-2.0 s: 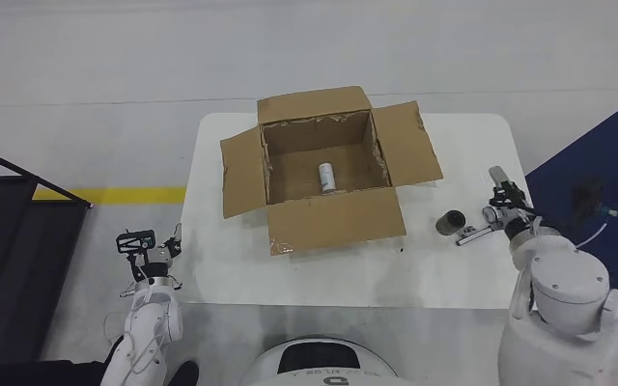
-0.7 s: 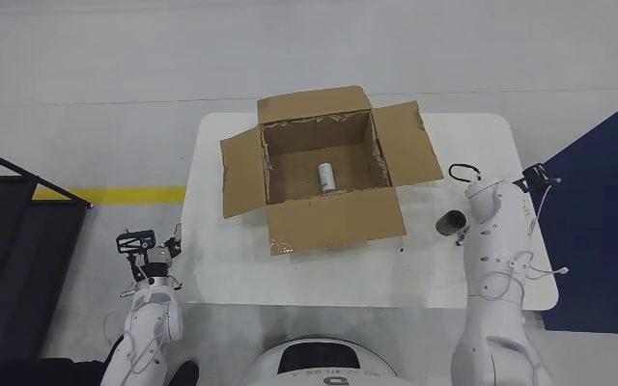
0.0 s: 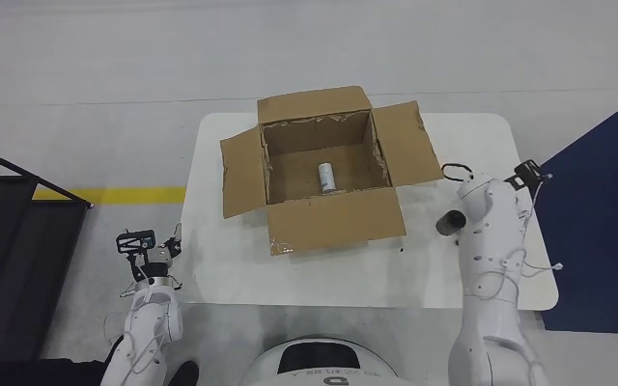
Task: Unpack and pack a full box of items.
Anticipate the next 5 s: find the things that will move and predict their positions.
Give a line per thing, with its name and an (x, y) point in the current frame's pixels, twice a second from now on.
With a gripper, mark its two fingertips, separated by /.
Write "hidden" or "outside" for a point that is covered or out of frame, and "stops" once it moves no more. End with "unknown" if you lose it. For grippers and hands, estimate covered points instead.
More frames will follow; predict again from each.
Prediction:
blue spray can: hidden (491, 203) (476, 201) hidden hidden (480, 191) (475, 168) (371, 166) (346, 151) hidden hidden
robot's right gripper: (494, 199)/(501, 208) (491, 197)/(497, 207) (499, 201)/(500, 203) (481, 184)/(498, 211) (476, 189)/(489, 208) (484, 185)/(490, 200) (479, 155)/(477, 169) (368, 156)/(376, 167) (342, 144)/(356, 151) (321, 151)/(355, 159) (337, 140)/(384, 167)

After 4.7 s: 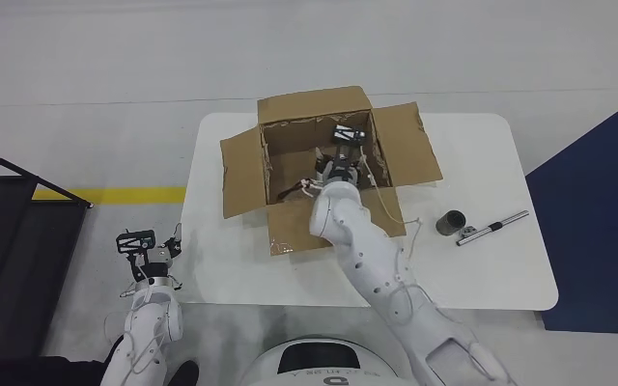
metal rod: (492, 228) (492, 228) (492, 228) (492, 228) (492, 228) (492, 228) (492, 228) (492, 228) (494, 223) (492, 217) (492, 211)
robot's right gripper: (314, 148)/(363, 162) (382, 143)/(422, 178) (496, 188)/(522, 235) (496, 213)/(510, 233) (493, 216)/(507, 234) (496, 220)/(505, 233) (496, 225)/(499, 229) (499, 227)/(499, 228) (502, 221)/(502, 222) (496, 213)/(496, 214) (488, 205)/(487, 206)

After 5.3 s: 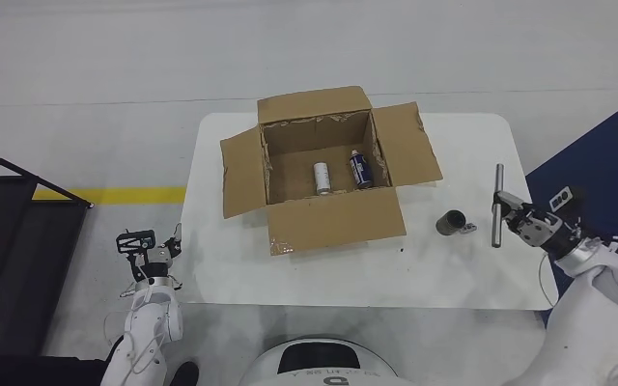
metal rod: (498, 206) (461, 190) (421, 178) (379, 168) (347, 161) (330, 159) (335, 165) (339, 171) stops
robot's right gripper: (494, 196)/(494, 197) (466, 180)/(466, 181) (407, 169)/(407, 170) (365, 160)/(366, 161) (353, 155)/(353, 156) (334, 155)/(334, 156) (329, 151)/(341, 164) (365, 140)/(377, 160) (471, 170)/(479, 193) (466, 205)/(482, 224) (459, 217)/(474, 231)

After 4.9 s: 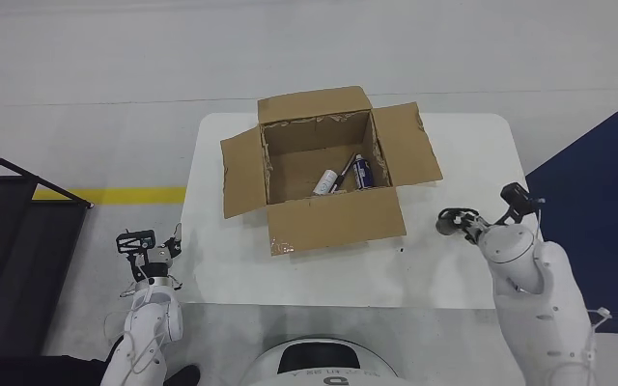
dark hollow cylinder: (450, 223) (449, 218) (450, 202) (433, 165) (393, 136) (377, 129) hidden hidden hidden hidden hidden
robot's right gripper: (460, 215)/(476, 230) (458, 217)/(469, 228) (462, 215)/(463, 215) (434, 172)/(435, 173) (427, 115)/(427, 115) (358, 143)/(359, 143) (338, 154)/(339, 155) (341, 153)/(342, 154) (321, 143)/(344, 152) (386, 137)/(410, 153) (478, 193)/(496, 218)

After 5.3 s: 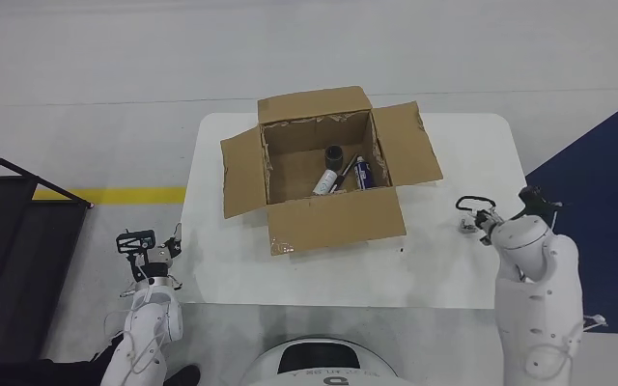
small metal fitting: (467, 228) (466, 227) (459, 220) (454, 214) (452, 215) (450, 215) (449, 216) (448, 216) (448, 212) (452, 200) (440, 167)
robot's right gripper: (473, 210)/(493, 235) (465, 215)/(479, 234) (462, 218)/(465, 222) (459, 199)/(460, 199) (447, 189)/(458, 202) (432, 186)/(472, 222) (438, 193)/(465, 216) (441, 202)/(463, 219) (446, 212)/(450, 215) (453, 198)/(453, 198) (446, 162)/(446, 162)

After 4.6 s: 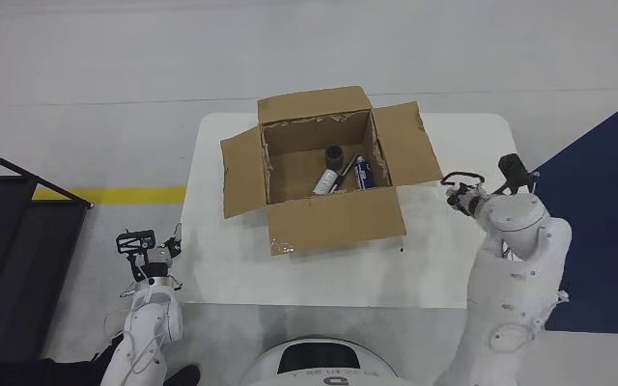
small metal fitting: (453, 194) (436, 160) (349, 163) hidden hidden (346, 191) stops
robot's left gripper: (121, 233)/(182, 224) (121, 233)/(182, 224) (121, 233)/(182, 224) (121, 233)/(182, 224) (121, 233)/(182, 224) (120, 224)/(182, 219) (164, 192)/(222, 203) (138, 184)/(209, 186) (154, 197)/(216, 200) (153, 207)/(214, 209) (151, 214)/(213, 215)
robot's right gripper: (454, 191)/(454, 191) (436, 161)/(436, 161) (352, 163)/(352, 163) (332, 166)/(332, 167) (334, 160)/(363, 168) (391, 137)/(424, 165) (417, 133)/(445, 169) (427, 135)/(454, 176) (421, 141)/(443, 183) (422, 130)/(424, 175) (387, 132)/(395, 168)

